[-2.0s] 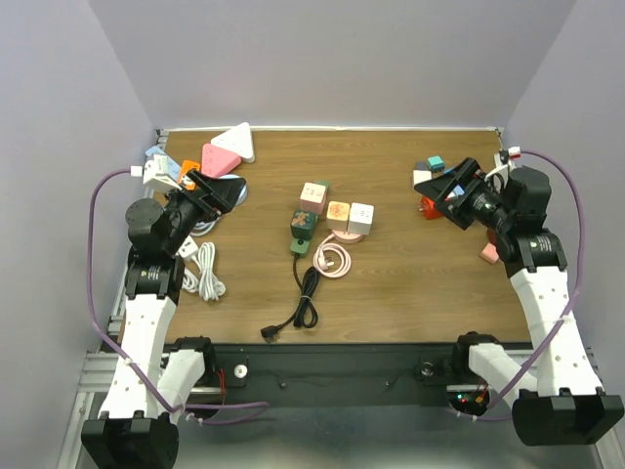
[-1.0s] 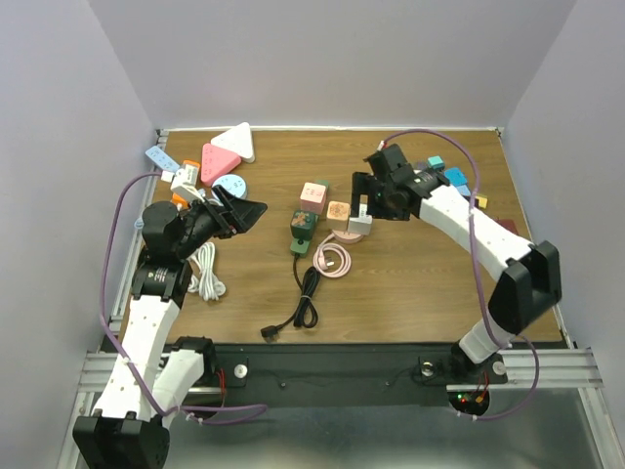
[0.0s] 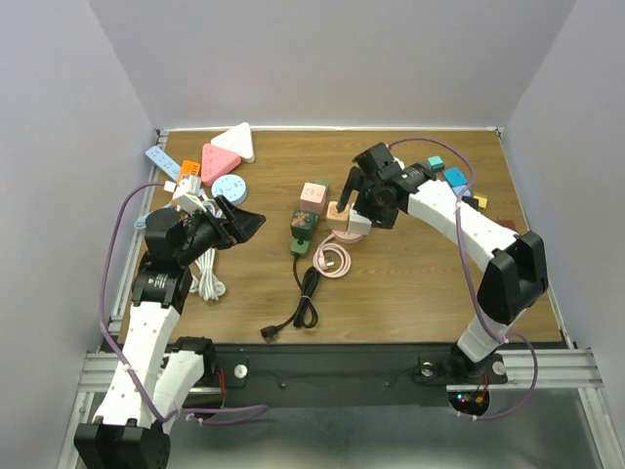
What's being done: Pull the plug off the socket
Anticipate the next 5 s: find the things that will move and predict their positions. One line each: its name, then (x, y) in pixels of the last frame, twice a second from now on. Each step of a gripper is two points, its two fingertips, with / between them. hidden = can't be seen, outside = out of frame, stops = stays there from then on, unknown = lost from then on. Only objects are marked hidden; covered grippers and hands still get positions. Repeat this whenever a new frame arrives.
green power strip: (309, 221) (309, 221) (309, 221) (309, 221) (309, 221) (307, 224) (297, 239) (292, 245) stops
dark green cube plug: (304, 225) (304, 225) (304, 225) (304, 225) (304, 225) (305, 230) (308, 242) (305, 246) (304, 246) (305, 249) (306, 255)
pink cube plug: (313, 197) (313, 197) (313, 197) hidden hidden hidden (294, 218) (289, 220) (289, 219) (294, 220) (298, 224)
robot's left gripper: (242, 222)/(264, 216) (241, 228)/(262, 220) (231, 229)/(254, 219) (228, 235)/(251, 224) (230, 242)/(253, 231) (241, 250)/(263, 240) (254, 251)/(275, 239) (270, 251)/(289, 237) (281, 244)/(290, 237) (284, 243)/(293, 238) (286, 247)/(295, 243)
robot's right gripper: (342, 209)/(373, 222) (341, 210)/(372, 220) (294, 217)/(326, 220) (286, 219)/(318, 222) (294, 227)/(316, 229) (296, 232)/(318, 234) (300, 246)/(317, 244) (296, 249)/(312, 248) (294, 251)/(310, 251) (290, 256)/(312, 256) (294, 263)/(310, 261)

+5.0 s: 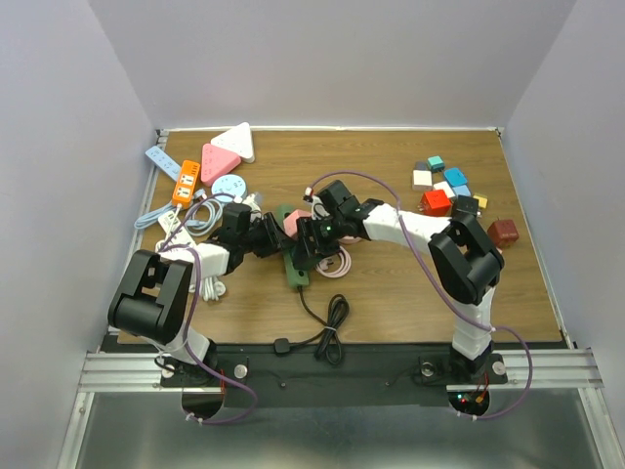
green power strip: (292, 247) (292, 247) (292, 247) (292, 247) (294, 247) (295, 246) (284, 250) (277, 249) (284, 240) (286, 237) (276, 244)
dark green cube plug: (306, 255) (306, 256) (307, 256) (308, 256) (308, 257) (308, 258) (298, 261) (292, 260) (301, 249) (304, 248) (294, 253)
pink cube plug: (298, 224) (299, 225) (302, 225) (304, 226) (305, 226) (305, 226) (294, 229) (287, 228) (290, 216) (292, 215) (283, 220)
robot's left gripper: (286, 247)/(295, 243) (285, 247)/(295, 244) (292, 242)/(301, 238) (285, 245)/(295, 242) (288, 245)/(297, 242) (289, 245)/(298, 242) (278, 248)/(288, 244) (271, 248)/(281, 244) (275, 239)/(283, 235) (276, 237)/(284, 232) (270, 242)/(277, 237)
robot's right gripper: (294, 263)/(309, 261) (294, 262)/(311, 260) (318, 244)/(335, 244) (320, 236)/(338, 237) (302, 258)/(324, 257) (294, 255)/(312, 255) (282, 261)/(302, 260) (278, 259)/(295, 260) (291, 246)/(306, 248) (295, 242)/(309, 247) (286, 249)/(301, 252)

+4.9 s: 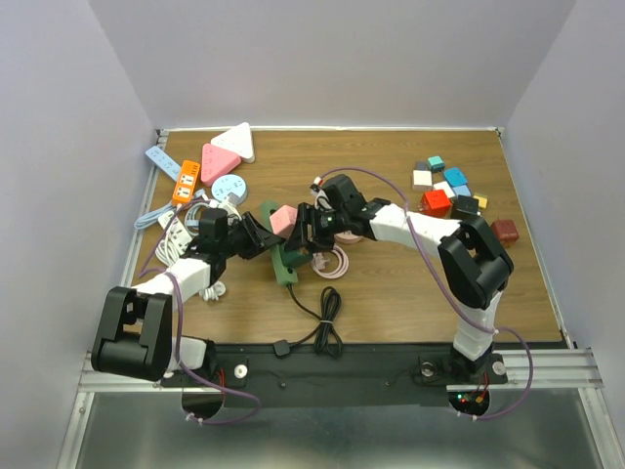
dark green cube plug: (296, 254) (289, 251) (289, 253) (336, 221) (406, 179) (449, 174) (460, 215) (462, 232) (462, 232) (452, 245) (450, 247)
robot's right gripper: (287, 249)/(302, 253) (277, 253)/(299, 258) (275, 253)/(291, 256) (310, 228)/(325, 232) (368, 177)/(385, 185) (454, 175)/(472, 188) (450, 225)/(469, 237) (461, 232)/(480, 243) (461, 226)/(482, 238) (458, 210)/(485, 227) (358, 220)/(383, 226)

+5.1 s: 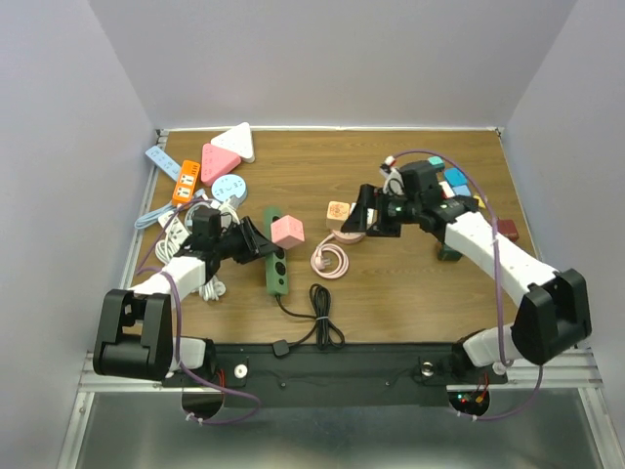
green power strip: (275, 251) (277, 253) (279, 253) (281, 252) (280, 252) (280, 251) (279, 249) (281, 243) (288, 234) (275, 237) (256, 244)
pink cube plug: (287, 233) (291, 234) (294, 235) (295, 235) (293, 234) (293, 233) (292, 232) (295, 226) (306, 218) (303, 222) (322, 207)
robot's left gripper: (269, 251)/(277, 247) (272, 252)/(279, 249) (274, 252)/(282, 249) (273, 253)/(283, 248) (271, 253)/(286, 248) (275, 258)/(288, 254) (281, 254)/(289, 251) (276, 249)/(286, 246) (285, 239)/(294, 236) (274, 244)/(284, 240) (256, 250)/(265, 245)
robot's right gripper: (341, 228)/(364, 233) (290, 235)/(312, 238) (276, 234)/(298, 238) (277, 238)/(293, 242) (276, 236)/(293, 241) (274, 235)/(290, 241) (275, 233)/(291, 240) (277, 226)/(293, 234) (291, 217)/(305, 225) (287, 222)/(304, 229) (309, 204)/(328, 210)

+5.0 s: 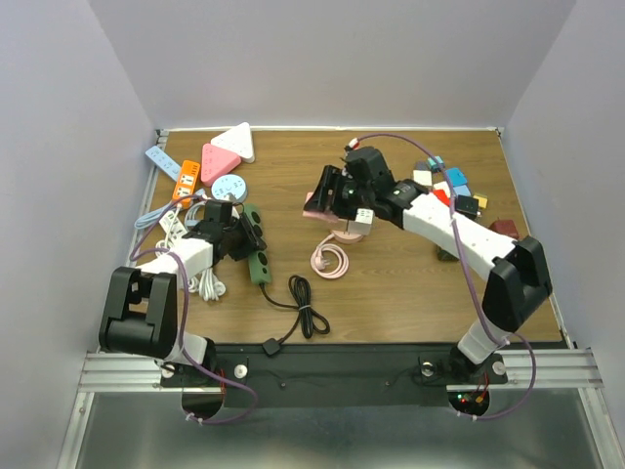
green power strip: (256, 244) (257, 243) (257, 242) (256, 237) (248, 211) (219, 191) (206, 184) stops
pink cube plug: (321, 207) (441, 182) (488, 175) (484, 179) (494, 168) (497, 163) stops
robot's left gripper: (256, 250)/(265, 245) (257, 247)/(267, 243) (258, 248)/(267, 244) (257, 245)/(267, 241) (250, 218)/(259, 214) (224, 193)/(234, 189) (200, 193)/(220, 185) (203, 191)/(225, 179) (220, 211)/(240, 199) (222, 206)/(242, 194) (224, 211)/(244, 199)
robot's right gripper: (309, 204)/(328, 210) (461, 173)/(479, 186) (486, 181)/(503, 194) (480, 182)/(497, 194) (475, 169)/(500, 188) (431, 142)/(459, 158) (366, 182)/(396, 189) (354, 221)/(381, 209) (353, 219)/(369, 193) (347, 232)/(360, 207) (348, 222)/(361, 208)

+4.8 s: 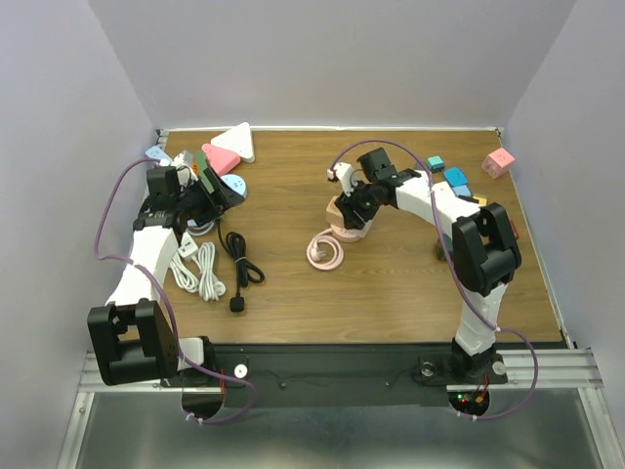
white cube plug: (359, 221) (344, 217) (329, 213) (326, 217) (327, 223) (326, 224) (324, 225) (325, 226) (343, 211) (386, 187) (427, 169)
tan cube plug: (338, 211) (332, 201) (326, 193) (322, 197) (321, 202) (320, 203) (320, 204) (320, 204) (321, 206) (323, 208) (323, 211)
round pink socket: (347, 228) (333, 221) (318, 215) (315, 219) (315, 224) (313, 225) (312, 226) (312, 226) (314, 227) stops
robot's left gripper: (223, 210)/(243, 198) (232, 211)/(252, 200) (268, 217)/(288, 208) (278, 230)/(297, 219) (289, 225)/(308, 211) (298, 223)/(307, 215) (300, 220)/(307, 214) (301, 221)/(307, 215) (305, 220)/(312, 215) (299, 222)/(306, 217) (299, 224)/(306, 219)
robot's right gripper: (348, 225)/(357, 211) (335, 201)/(354, 198) (317, 204)/(335, 212) (311, 210)/(329, 218) (312, 213)/(331, 220) (311, 213)/(329, 221) (310, 216)/(327, 224) (311, 222)/(327, 227) (321, 219)/(339, 225) (356, 188)/(373, 196) (426, 153)/(447, 161)

